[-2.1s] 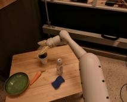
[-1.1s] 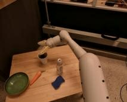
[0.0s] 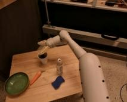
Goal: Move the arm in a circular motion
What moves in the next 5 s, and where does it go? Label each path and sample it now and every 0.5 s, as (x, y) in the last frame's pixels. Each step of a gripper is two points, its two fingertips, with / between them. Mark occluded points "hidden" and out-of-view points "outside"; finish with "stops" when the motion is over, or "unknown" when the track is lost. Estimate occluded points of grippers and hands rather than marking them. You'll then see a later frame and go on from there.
robot's right gripper: (39, 53)/(38, 44) (39, 53)/(38, 44) (42, 49)/(41, 38) (42, 48)/(39, 37) (45, 56)/(42, 45) (46, 53)/(40, 42) (41, 41)/(34, 31) (42, 37)/(36, 27) (47, 38)/(42, 27) (58, 42)/(55, 29) (71, 48)/(70, 34)

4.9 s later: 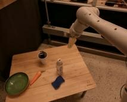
robot's right gripper: (68, 46)/(67, 33) (79, 59)/(81, 45) (78, 68)/(78, 54) (64, 69)/(62, 56) (48, 68)/(44, 57) (37, 60)/(33, 50) (42, 46)/(37, 35) (57, 39)/(54, 27) (71, 42)/(69, 29) (77, 54)/(75, 40) (67, 66)/(64, 51)

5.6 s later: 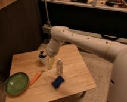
robot's right gripper: (46, 68)/(41, 56) (33, 63)/(26, 54) (28, 58)/(20, 49) (29, 58)/(21, 48) (29, 58)/(21, 48) (32, 54)/(25, 45) (44, 51)/(37, 42) (49, 53)/(43, 43) (56, 59)/(51, 48) (67, 71)/(64, 56) (75, 90)/(70, 72)

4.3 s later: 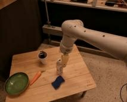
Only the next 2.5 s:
robot's right gripper: (62, 65)/(59, 52) (73, 84)/(70, 67) (74, 92)/(67, 74) (57, 86)/(49, 71) (48, 83)/(39, 69) (48, 83)/(39, 69)

